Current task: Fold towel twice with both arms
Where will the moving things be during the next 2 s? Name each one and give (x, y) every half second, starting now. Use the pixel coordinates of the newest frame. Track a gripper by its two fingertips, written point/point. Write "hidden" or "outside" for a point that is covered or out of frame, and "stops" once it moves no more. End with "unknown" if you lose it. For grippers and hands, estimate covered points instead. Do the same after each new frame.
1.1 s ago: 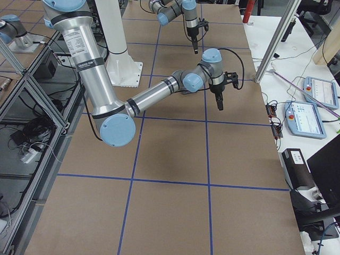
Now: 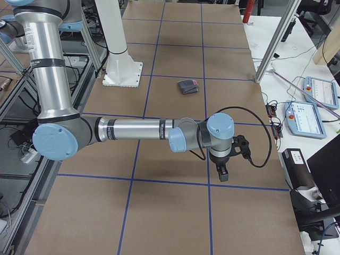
robot's right gripper: (216, 159)/(222, 177) (206, 174)/(210, 194) (203, 178)/(206, 198) (201, 179)/(204, 200) (199, 180)/(201, 200)

